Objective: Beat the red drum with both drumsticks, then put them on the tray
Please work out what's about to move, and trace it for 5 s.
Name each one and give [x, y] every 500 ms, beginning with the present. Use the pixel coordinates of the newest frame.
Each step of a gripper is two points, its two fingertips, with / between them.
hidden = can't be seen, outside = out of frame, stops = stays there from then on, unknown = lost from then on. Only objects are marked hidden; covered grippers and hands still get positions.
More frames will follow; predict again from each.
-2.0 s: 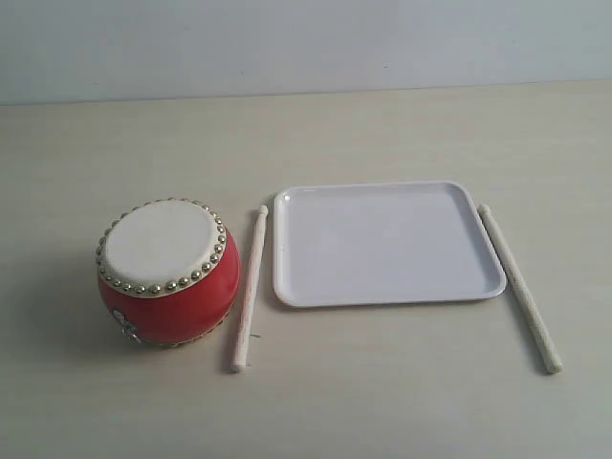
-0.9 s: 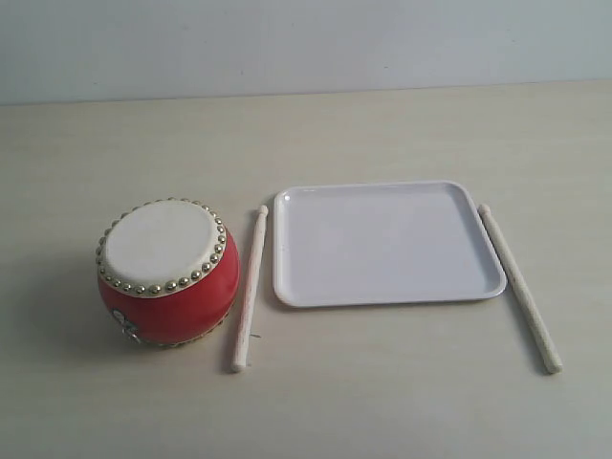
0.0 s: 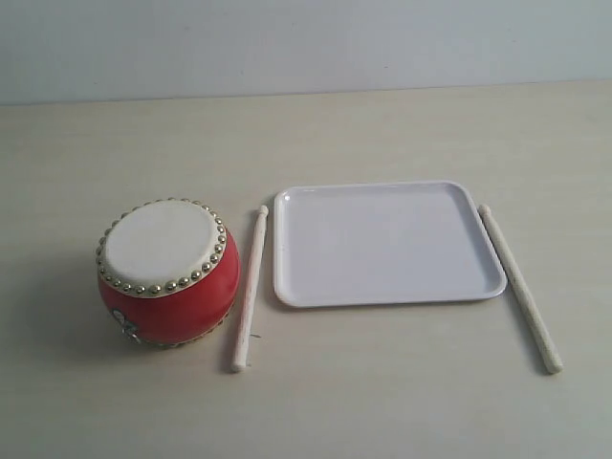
robot's right gripper: outside outside [592, 269]/[597, 268] [576, 293]/[584, 291] [536, 328]/[572, 321] [517, 320]/[551, 314] [509, 321]/[543, 314] stops

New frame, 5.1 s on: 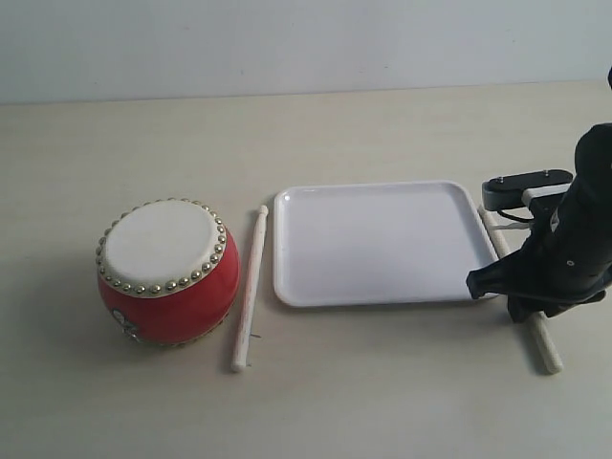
white wooden drumstick: [519, 288] [519, 288] [519, 288] [519, 288] [519, 288] [519, 288] [523, 291] [544, 281] [564, 185] [562, 162] [561, 158]
robot's right gripper: [512, 317]/[546, 311] [515, 315]/[548, 309] [516, 317]/[550, 311] [515, 318]/[549, 312] [517, 320]/[551, 314] [511, 321]/[544, 315] [513, 321]/[546, 315] [550, 314]/[568, 310] [575, 221]/[594, 216] [575, 209]/[593, 202] [573, 205]/[592, 199]

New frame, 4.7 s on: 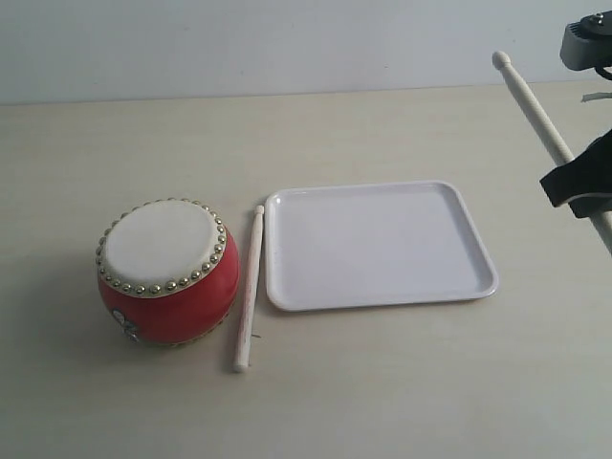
white wooden drumstick: [561, 162] [560, 155] [560, 147] [560, 148] [561, 156] [553, 141] [545, 126] [536, 120] [528, 121] [519, 121] [518, 124]
robot's left gripper: outside outside outside outside [157, 226]/[173, 227] [149, 197]/[183, 202] [119, 139]/[178, 159] [125, 185]/[188, 202] [232, 284]/[307, 297] [233, 347]/[303, 343] [218, 358]/[286, 355]
robot's right gripper: [574, 207]/[593, 201] [571, 202]/[590, 196] [568, 195]/[587, 188] [570, 194]/[588, 188] [574, 202]/[593, 196] [573, 200]/[592, 193] [561, 153]/[579, 146] [543, 164]/[560, 158] [542, 160]/[560, 155] [524, 162]/[541, 158] [522, 166]/[539, 161]

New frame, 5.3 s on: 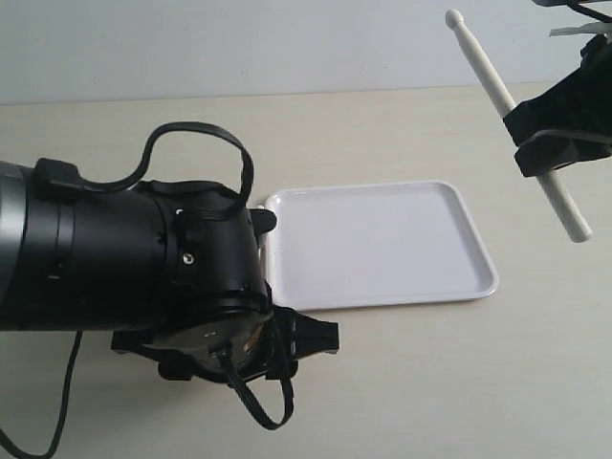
white wooden drumstick: [250, 288] hidden hidden [249, 288] [249, 288] [248, 288] hidden [228, 264] [234, 278] [235, 306] [228, 325]
red drum: hidden [168, 273] [168, 273] [168, 273] [168, 273] [168, 273] [166, 273] [156, 273] [151, 273] stops
robot's left gripper: [216, 363]/[282, 362] [227, 362]/[289, 358] [231, 351]/[279, 347] [234, 354]/[277, 351] [235, 356]/[273, 355] [234, 362]/[270, 361] [237, 363]/[256, 363] [225, 349]/[245, 348] [239, 359]/[260, 359] [223, 398]/[244, 397] [218, 407]/[239, 406]

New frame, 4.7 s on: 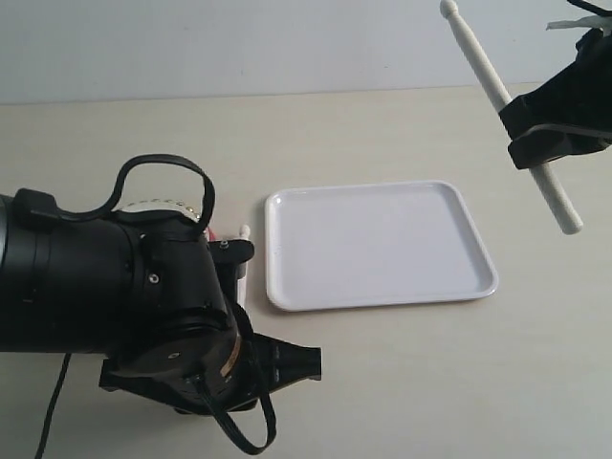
white wooden drumstick: [232, 317] [226, 330] [228, 332] [229, 333] [230, 334] [230, 334] [230, 334] [230, 334] [230, 334] [226, 332] [247, 277]
robot's left gripper: [232, 396]/[253, 395] [219, 408]/[240, 407] [221, 411]/[242, 410] [206, 411]/[262, 409] [219, 340]/[272, 333] [212, 349]/[264, 340] [204, 368]/[257, 362] [212, 367]/[263, 362] [211, 375]/[262, 372] [223, 373]/[242, 372] [243, 321]/[262, 319]

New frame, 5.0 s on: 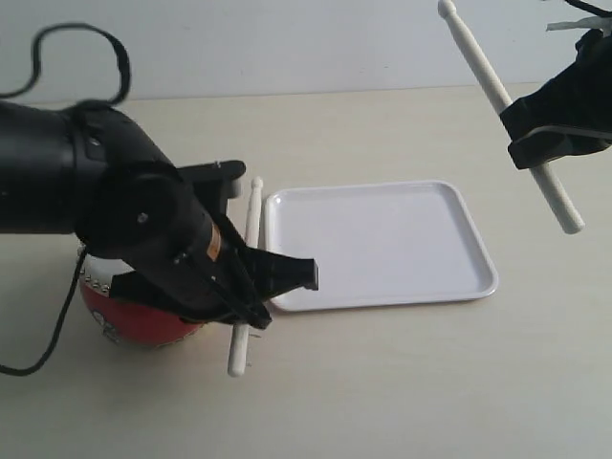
white wooden drumstick: [511, 117] [485, 135] [401, 281] [307, 291] [288, 295] [242, 259] [221, 185] [224, 170] [212, 135] [163, 99] [151, 105]
white wooden drumstick: [247, 277] [114, 183] [18, 250] [33, 302] [24, 257] [10, 258] [15, 289] [35, 265] [34, 172] hidden hidden
robot's left gripper: [243, 321]/[262, 319] [142, 233]/[165, 234] outside outside outside outside outside outside/[4, 383] outside/[9, 263] outside outside
robot's right gripper: [515, 159]/[532, 154] [505, 172]/[522, 167] [416, 326]/[430, 311] [318, 327]/[332, 310] [310, 331]/[324, 313] [266, 295]/[280, 280] [256, 238]/[270, 222] [264, 215]/[278, 199] [269, 191]/[282, 173] [181, 164]/[198, 148] [181, 165]/[198, 149]

